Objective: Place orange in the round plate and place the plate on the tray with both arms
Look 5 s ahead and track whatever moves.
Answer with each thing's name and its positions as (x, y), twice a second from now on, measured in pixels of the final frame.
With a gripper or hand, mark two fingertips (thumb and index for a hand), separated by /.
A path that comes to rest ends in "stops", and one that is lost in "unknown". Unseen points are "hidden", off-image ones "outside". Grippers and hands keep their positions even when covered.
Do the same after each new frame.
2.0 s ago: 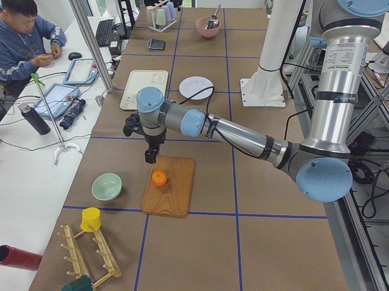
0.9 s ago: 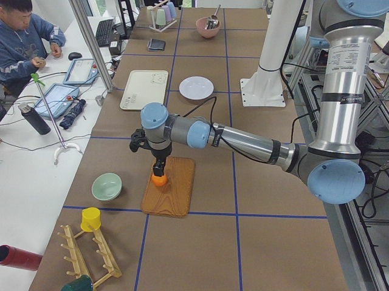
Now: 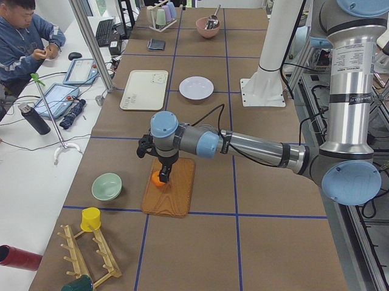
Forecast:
orange: (159, 178) (159, 178) (159, 178) (159, 178) (159, 178) (159, 178) (159, 178) (159, 164) (163, 133) (179, 102) (188, 89)
robot's left gripper: (167, 180)/(174, 161) (171, 187)/(177, 168) (166, 182)/(172, 163) (151, 180)/(158, 164) (153, 182)/(159, 167) (156, 185)/(162, 170) (157, 186)/(162, 172) (155, 178)/(159, 166) (161, 141)/(162, 130) (182, 101)/(180, 93) (193, 89)/(192, 81)
robot's right gripper: (184, 9)/(181, 3) (183, 10)/(180, 4) (184, 11)/(180, 6) (183, 11)/(180, 6) (182, 14)/(180, 10) (183, 16)/(181, 12) (183, 17)/(181, 12) (183, 17)/(181, 13) (183, 18)/(181, 14) (184, 20)/(182, 15) (185, 22)/(182, 18)

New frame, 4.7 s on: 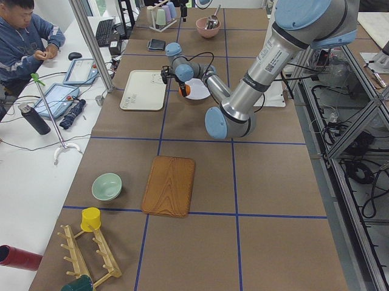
orange: (185, 90) (189, 88) (194, 87) stops
robot's left gripper: (187, 93)/(186, 85) (196, 90)/(195, 82) (197, 90)/(196, 83) (195, 91)/(194, 81) (191, 89)/(189, 78) (188, 92)/(185, 81) stops
robot's right gripper: (184, 21)/(182, 17) (185, 23)/(182, 18) (184, 23)/(182, 19) (184, 25)/(182, 21) (186, 39)/(185, 35) (193, 56)/(193, 54) (193, 63)/(196, 66) (194, 69)/(197, 73) (195, 72)/(198, 75) (195, 75)/(198, 78) (196, 77)/(198, 79)

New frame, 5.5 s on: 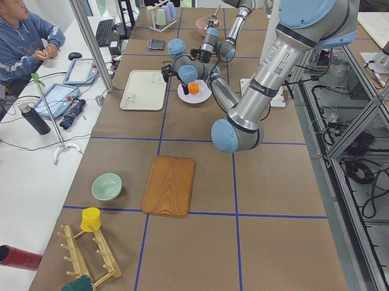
orange: (193, 88) (191, 89) (189, 90) (187, 91) (166, 87) (146, 83) (144, 84) (142, 85) stops
white round plate: (194, 91) (193, 90) (191, 89) (190, 89) (170, 84) (151, 80) (149, 83) (147, 85) stops
robot's left gripper: (187, 94)/(184, 82) (187, 94)/(184, 82) (187, 93)/(184, 81) (187, 93)/(184, 81) (188, 92)/(186, 79) (190, 91)/(187, 78) (191, 92)/(188, 79) (190, 92)/(188, 79) (189, 93)/(186, 80) (185, 98)/(183, 85) (180, 117)/(181, 102)
robot's right gripper: (197, 79)/(198, 80) (196, 77)/(196, 78) (194, 76)/(195, 76) (189, 71)/(190, 71) (175, 65)/(175, 65) (159, 70)/(159, 70) (155, 76)/(155, 76) (154, 72)/(158, 76) (167, 63)/(174, 71) (168, 47)/(175, 52) (166, 25)/(169, 26)

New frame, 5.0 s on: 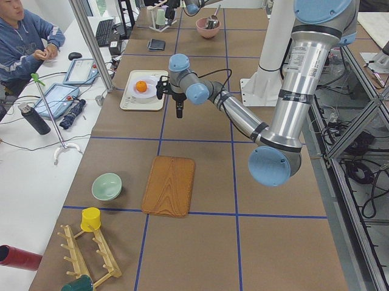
hand on the left: (45, 53)/(47, 55) (44, 55)/(46, 58) (45, 56)/(48, 59) (47, 55)/(51, 59) (49, 55)/(53, 59) (50, 54)/(53, 58) (50, 52)/(54, 55) stops
robot's left gripper: (181, 115)/(181, 101) (174, 137)/(178, 122) (169, 147)/(175, 132) (166, 151)/(172, 135) (165, 160)/(171, 144) (169, 164)/(174, 148) (173, 163)/(177, 146) (171, 159)/(176, 143) stops
robot's right gripper: (166, 26)/(169, 27) (166, 18)/(166, 16) (166, 16)/(165, 11) (168, 14)/(166, 8) (168, 13)/(166, 8) (169, 14)/(166, 8) stops

